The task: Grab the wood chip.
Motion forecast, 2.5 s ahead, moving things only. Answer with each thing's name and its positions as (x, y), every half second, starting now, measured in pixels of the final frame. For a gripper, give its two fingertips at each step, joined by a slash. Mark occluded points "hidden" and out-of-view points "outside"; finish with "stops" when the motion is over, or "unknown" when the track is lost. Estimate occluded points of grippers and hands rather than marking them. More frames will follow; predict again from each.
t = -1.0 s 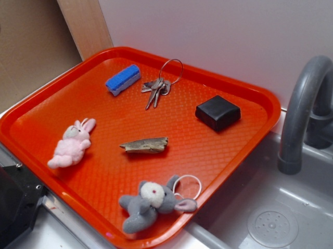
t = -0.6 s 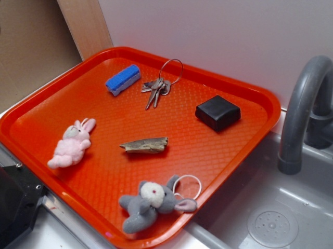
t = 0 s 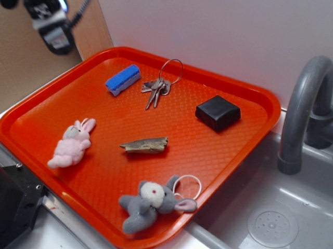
wood chip: (146, 145) (146, 145) (146, 145) (145, 145) (140, 143) (116, 91)
robot's right gripper: (64, 8)/(69, 33) (126, 66)/(119, 102) (152, 110)/(151, 146) (145, 126)/(143, 160) (148, 141)/(145, 161) (116, 85)/(123, 102)

